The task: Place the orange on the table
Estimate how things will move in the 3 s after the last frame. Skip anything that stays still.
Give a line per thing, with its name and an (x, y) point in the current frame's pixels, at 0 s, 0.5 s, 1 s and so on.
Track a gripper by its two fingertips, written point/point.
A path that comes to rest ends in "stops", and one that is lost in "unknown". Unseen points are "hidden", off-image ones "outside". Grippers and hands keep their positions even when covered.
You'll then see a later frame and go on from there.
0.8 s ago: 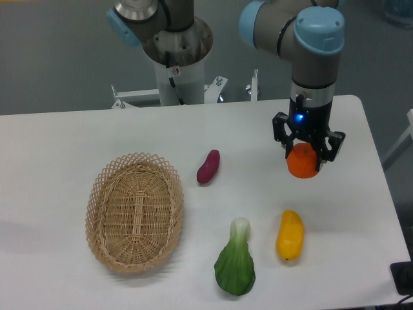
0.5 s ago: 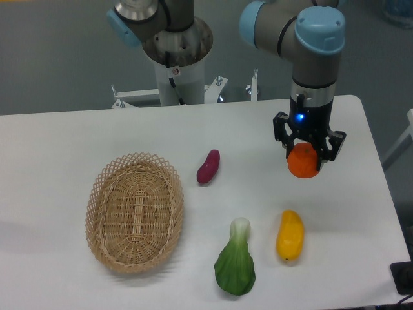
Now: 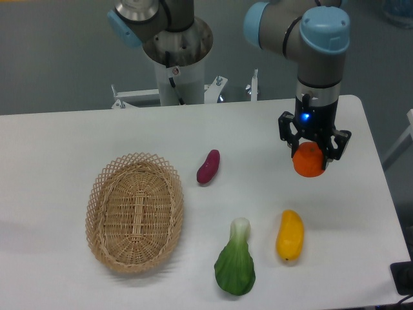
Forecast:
orange: (309, 159) (311, 164) (314, 169) (312, 176) (308, 182) (307, 185) (307, 185)
gripper: (321, 166)/(298, 157) (336, 163)/(316, 153) (326, 173)/(309, 162) (320, 186)/(301, 178) (321, 187)/(298, 176) (330, 186)/(298, 172) (349, 175)/(313, 161)

